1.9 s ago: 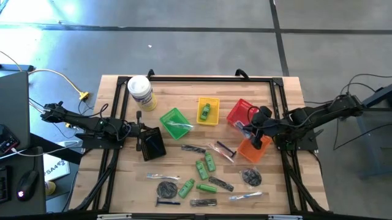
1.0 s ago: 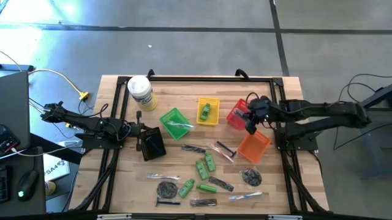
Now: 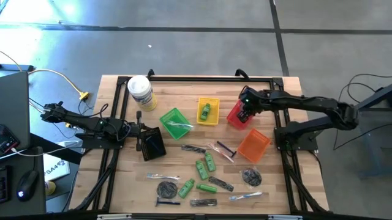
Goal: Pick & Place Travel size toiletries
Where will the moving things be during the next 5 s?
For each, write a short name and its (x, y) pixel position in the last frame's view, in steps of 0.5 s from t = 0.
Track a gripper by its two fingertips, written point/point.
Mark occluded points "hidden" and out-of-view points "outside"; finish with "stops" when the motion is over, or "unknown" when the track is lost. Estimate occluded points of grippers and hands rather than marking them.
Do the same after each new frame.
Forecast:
black comb in clear wrapper: (243, 114) (240, 115) (238, 116) hidden hidden hidden hidden hidden (233, 123) stops
red basket: (241, 114) (241, 114) (241, 113) (240, 113) (239, 114) (238, 116) (237, 118) (236, 120) stops
robot's right gripper: (243, 109)/(243, 109) (240, 112)/(240, 112) (235, 115)/(238, 113) (232, 124)/(237, 118) (233, 124)/(237, 120) (233, 129)/(233, 128) (231, 132)/(232, 131) (228, 139)/(231, 132) (232, 141)/(234, 132) (244, 145)/(244, 144) (242, 141)/(242, 141)

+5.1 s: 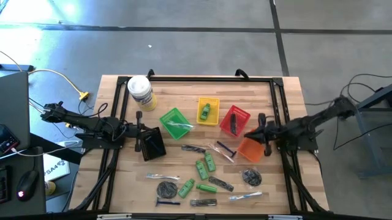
robot's right gripper: (244, 136)/(244, 136) (251, 126)/(251, 126) (249, 132)/(249, 132) (249, 132)/(249, 131) (249, 132)/(249, 132) (249, 132)/(249, 132) (249, 133)/(249, 133) (249, 135)/(249, 135) (247, 136)/(247, 136) (244, 160)/(244, 159) (256, 181)/(258, 174)

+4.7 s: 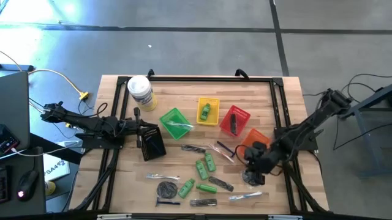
round black shower cap packet: (251, 177) (251, 177) (251, 177) (251, 178) (251, 178) (247, 177) (243, 168) (244, 144) (256, 125) (259, 123) (255, 126)
robot's right gripper: (246, 171)/(246, 167) (258, 181)/(262, 174) (256, 179)/(261, 173) (255, 178)/(259, 171) (255, 179)/(258, 174) (256, 178)/(256, 178) (245, 165)/(245, 164) (246, 139)/(246, 138) (257, 121)/(257, 121) (261, 120)/(261, 120) (255, 124)/(255, 124)

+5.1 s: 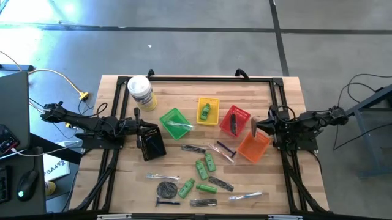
round black shower cap packet: (254, 127) (254, 127) (258, 123) (254, 133) (250, 142) (253, 145) (254, 148) (250, 147) stops
robot's right gripper: (255, 124)/(255, 124) (255, 125)/(255, 125) (258, 121)/(258, 120) (254, 124)/(254, 124) (255, 139)/(255, 139) (260, 142)/(260, 142) (262, 143)/(262, 143) (253, 141)/(253, 141) (252, 142)/(252, 141) (255, 143)/(255, 137) (241, 130)/(243, 123)

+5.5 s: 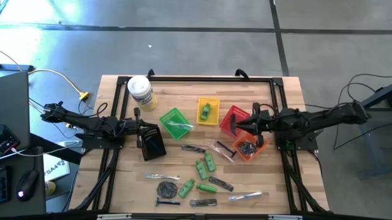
robot's left gripper: (158, 126)/(158, 126) (158, 126)/(158, 126) (158, 128)/(158, 128) (158, 129)/(158, 129) (159, 128)/(159, 128) (178, 148)/(178, 148) (200, 159)/(197, 165) (205, 165)/(197, 170) (206, 167)/(199, 171) stops
robot's right gripper: (237, 126)/(237, 125) (239, 133)/(239, 133) (240, 135)/(240, 135) (240, 132)/(240, 132) (240, 133)/(240, 133) (241, 135)/(241, 135) stops

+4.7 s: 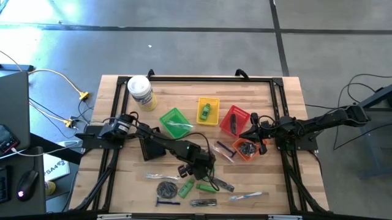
small green bottle: (202, 170) (202, 169) (183, 152) (168, 138) (166, 135) (163, 133) (162, 131) (165, 115) (185, 98) (198, 101) (208, 109)
robot's left gripper: (204, 169)/(198, 172) (204, 167)/(199, 170) (190, 148)/(185, 153) (169, 134)/(166, 140) (163, 133)/(161, 139) (164, 133)/(162, 139) (164, 130)/(163, 136) (167, 114)/(167, 120) (183, 89)/(183, 95) (202, 97)/(198, 101) (210, 103)/(206, 105)

